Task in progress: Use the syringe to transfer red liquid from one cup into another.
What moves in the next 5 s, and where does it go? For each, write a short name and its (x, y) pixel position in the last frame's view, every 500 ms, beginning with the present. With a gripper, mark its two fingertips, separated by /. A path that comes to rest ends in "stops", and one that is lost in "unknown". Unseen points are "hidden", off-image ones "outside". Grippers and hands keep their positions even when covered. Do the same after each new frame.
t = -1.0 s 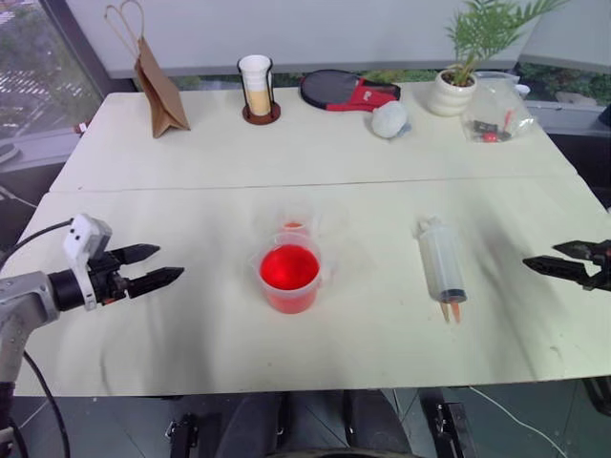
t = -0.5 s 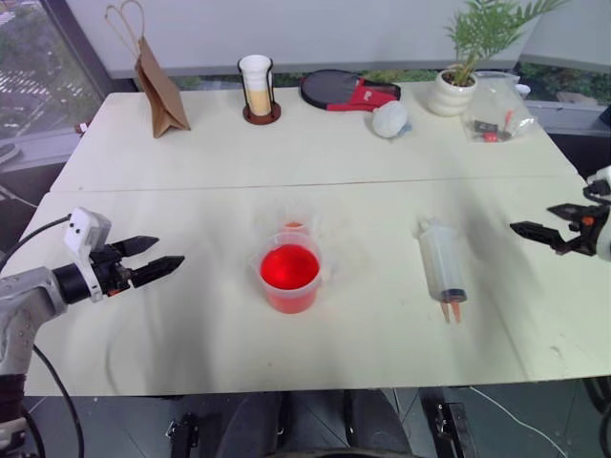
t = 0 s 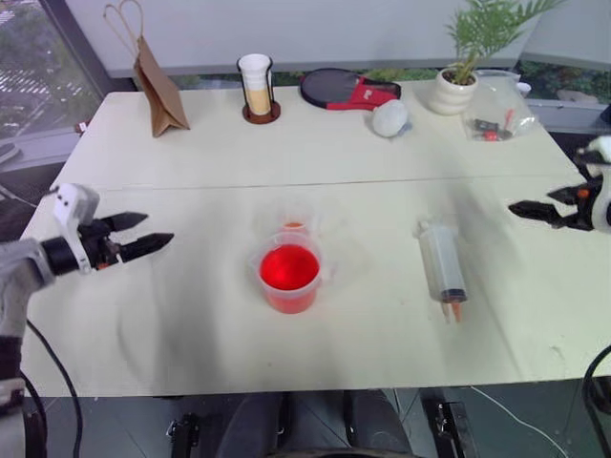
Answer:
large clear syringe: (446, 264) (446, 264) (451, 264) (412, 242) (317, 195) (289, 212) (284, 212) (284, 215) (290, 210) (289, 198) (286, 176)
left gripper: (175, 235)/(149, 216) (224, 218)/(211, 175) (234, 222)/(219, 179) (231, 215)/(215, 173) (221, 189)/(206, 149) (254, 150)/(242, 99) (276, 163)/(265, 113) (290, 157)/(284, 124) (297, 150)/(296, 142) (283, 122)/(281, 104) (263, 109)/(256, 85)
right gripper: (508, 207)/(546, 195) (454, 244)/(470, 245) (434, 250)/(448, 249) (388, 234)/(402, 227) (297, 190)/(315, 173) (270, 210)/(290, 190) (265, 210)/(285, 190) (264, 213)/(284, 194) (272, 211)/(292, 192) (272, 208)/(292, 190) (269, 186)/(289, 168)

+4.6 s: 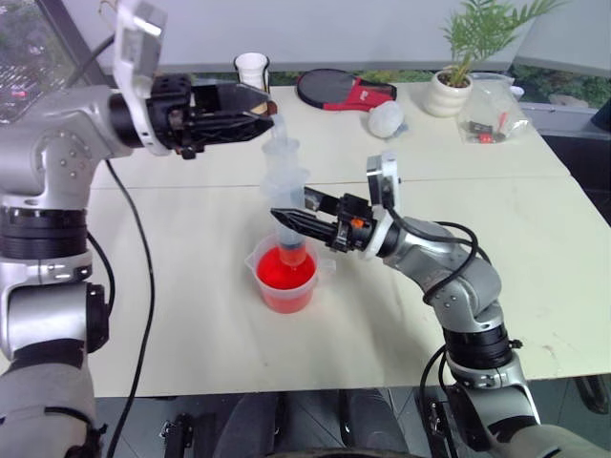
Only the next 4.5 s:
large clear syringe: (287, 198) (286, 170) (284, 142) (284, 136) (283, 145) (283, 155) (284, 164) (327, 181) (399, 205) (471, 229)
left gripper: (275, 123)/(271, 96) (259, 105)/(253, 82) (244, 87)/(235, 68) (257, 66)/(246, 47) (270, 79)/(262, 62) (271, 92)/(268, 82) (274, 109)/(272, 100) (261, 144)/(257, 133) (237, 191)/(230, 178) (214, 238)/(202, 222)
right gripper: (270, 210)/(290, 191) (269, 180)/(289, 162) (267, 151)/(287, 134) (268, 144)/(288, 127) (266, 153)/(286, 136) (266, 162)/(285, 146) (265, 163)/(284, 147) (307, 174)/(326, 162) (378, 194)/(394, 188) (448, 214)/(463, 214)

